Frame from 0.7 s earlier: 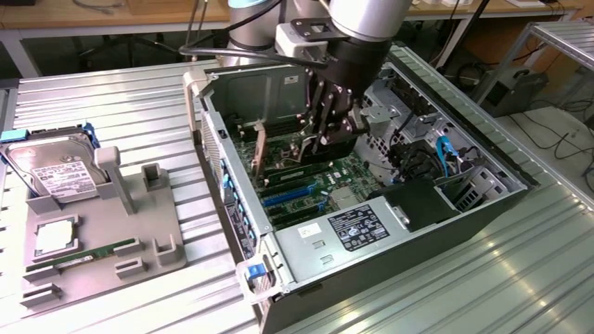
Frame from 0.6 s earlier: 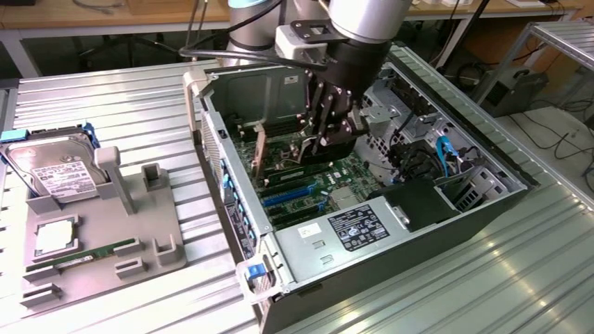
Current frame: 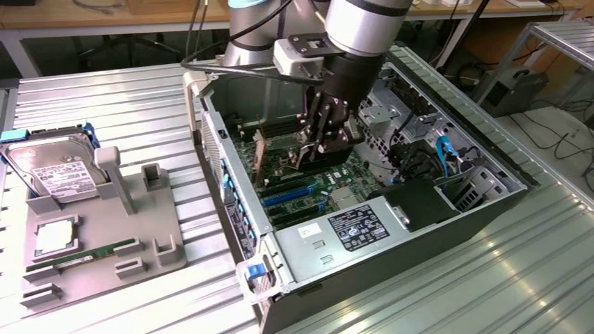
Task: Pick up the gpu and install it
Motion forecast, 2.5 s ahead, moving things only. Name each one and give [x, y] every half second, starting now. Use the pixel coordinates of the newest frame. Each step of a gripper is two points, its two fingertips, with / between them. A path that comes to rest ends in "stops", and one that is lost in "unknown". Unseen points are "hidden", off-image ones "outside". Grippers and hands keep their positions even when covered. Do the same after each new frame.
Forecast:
black graphics card with metal bracket: [307, 154] [305, 158] [302, 162] [300, 164] [298, 166] [295, 168]
gripper: [312, 152]/[316, 160] [310, 156]/[314, 164] [307, 159]/[311, 167] [304, 161]/[308, 169] [303, 163]/[307, 171] [301, 167]/[305, 175]

